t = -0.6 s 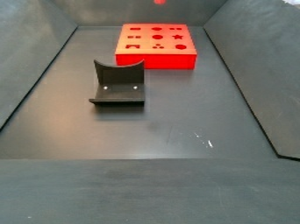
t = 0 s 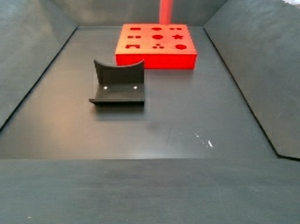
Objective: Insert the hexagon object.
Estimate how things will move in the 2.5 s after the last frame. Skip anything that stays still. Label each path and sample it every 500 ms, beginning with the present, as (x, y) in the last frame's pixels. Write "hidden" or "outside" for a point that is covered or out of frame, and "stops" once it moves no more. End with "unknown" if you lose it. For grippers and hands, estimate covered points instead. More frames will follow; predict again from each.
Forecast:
red hexagon peg: (165, 10) (174, 18) (183, 21) (185, 23) (183, 24) (179, 27)

